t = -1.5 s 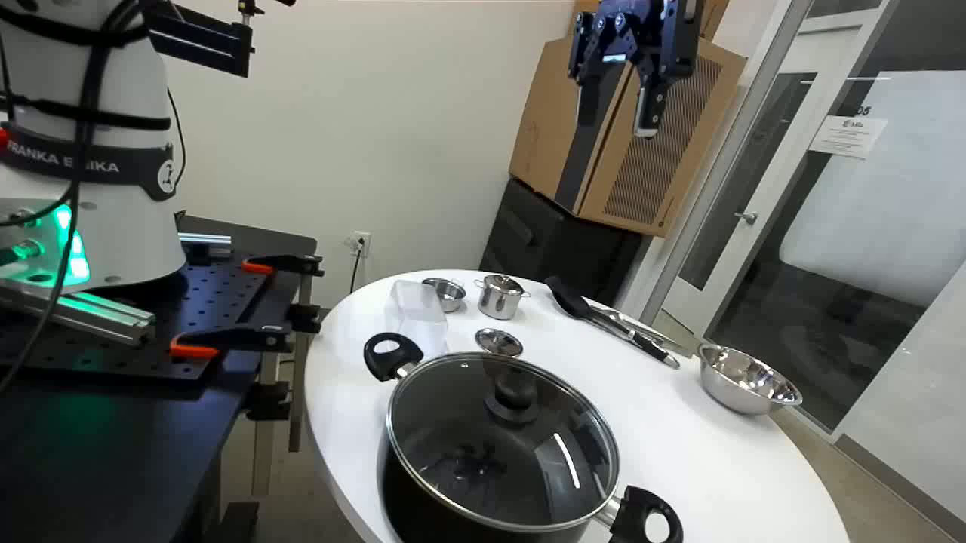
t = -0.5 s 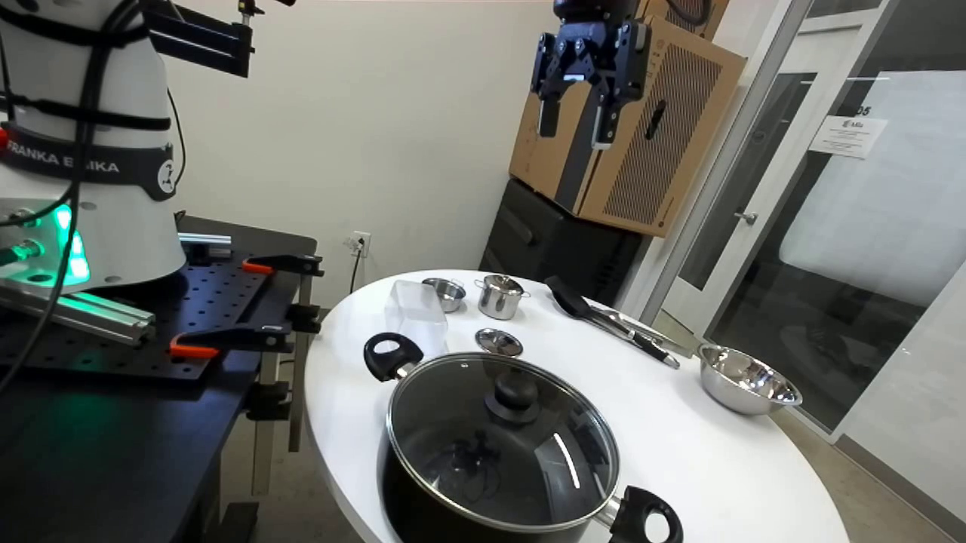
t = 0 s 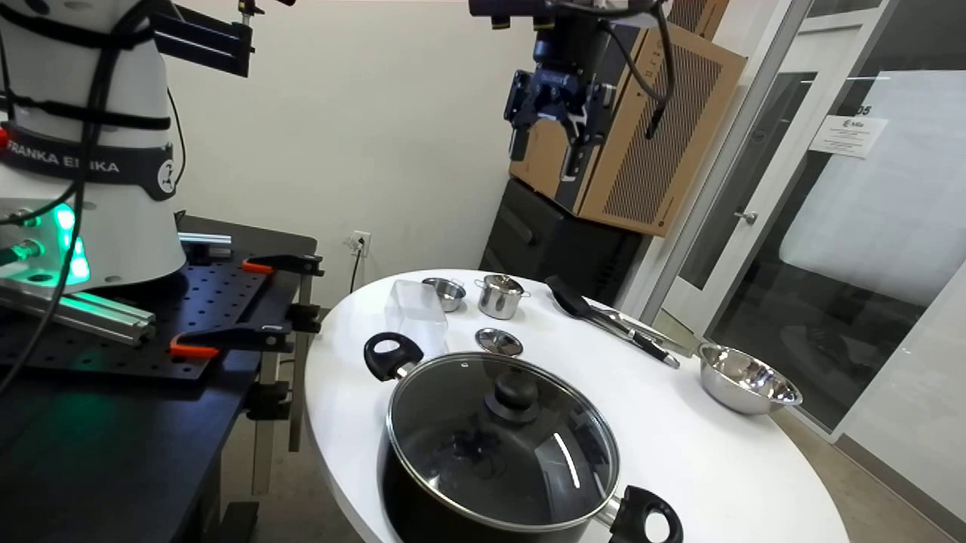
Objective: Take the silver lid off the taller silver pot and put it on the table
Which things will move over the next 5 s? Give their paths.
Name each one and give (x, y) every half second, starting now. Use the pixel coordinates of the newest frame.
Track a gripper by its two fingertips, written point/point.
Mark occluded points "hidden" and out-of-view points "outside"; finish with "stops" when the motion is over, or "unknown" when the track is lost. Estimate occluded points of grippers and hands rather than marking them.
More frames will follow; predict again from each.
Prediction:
gripper: (566, 182)/(518, 165) (529, 213)/(485, 194) (527, 237)/(485, 224) (521, 256)/(482, 245) (525, 259)/(486, 247) (523, 268)/(485, 255) (521, 269)/(485, 257) (527, 275)/(491, 264) stops

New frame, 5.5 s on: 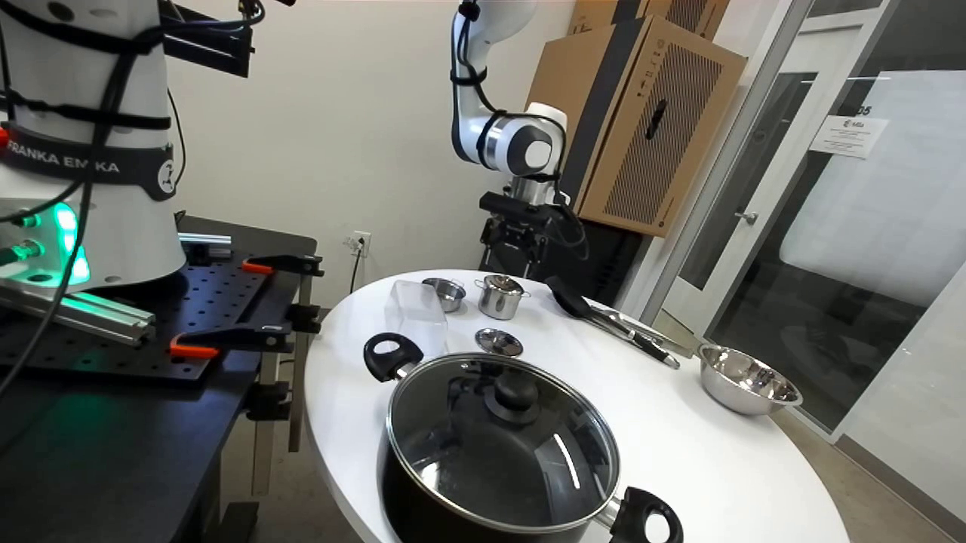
small silver lid: (503, 284) (503, 284) (503, 284) (503, 284) (503, 284) (503, 284) (504, 282) (517, 279) (550, 288) (553, 321) (546, 337)
gripper: (524, 277)/(490, 264) (523, 283)/(490, 270) (521, 282)/(488, 269) (519, 283)/(489, 272) (515, 284)/(497, 277) (514, 282)/(499, 276) (511, 280)/(504, 277) (521, 271)/(515, 269) (561, 282)/(554, 280) (557, 322)/(550, 318) (556, 333)/(550, 329)

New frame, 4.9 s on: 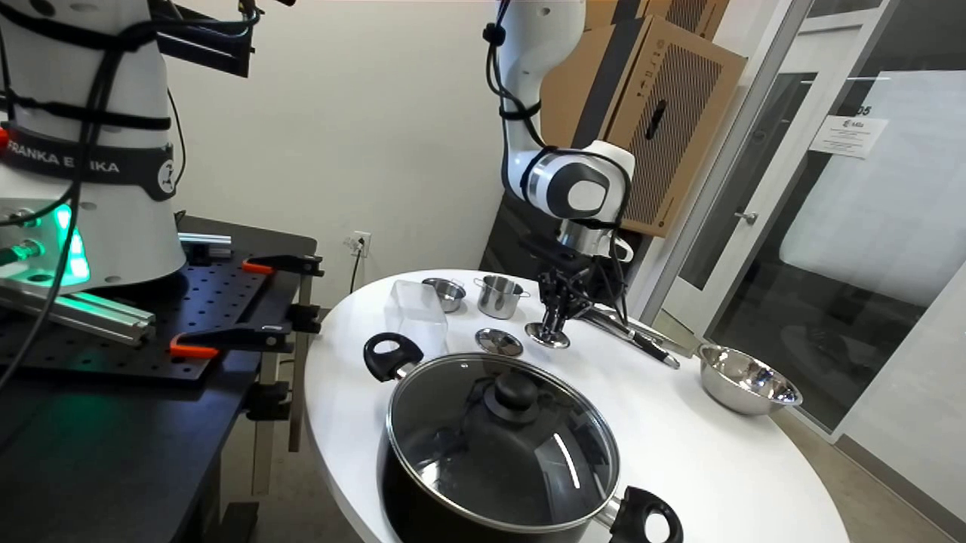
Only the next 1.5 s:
gripper: (554, 332)/(548, 328) (556, 334)/(548, 328) (555, 334)/(543, 326) (563, 289)/(535, 274)

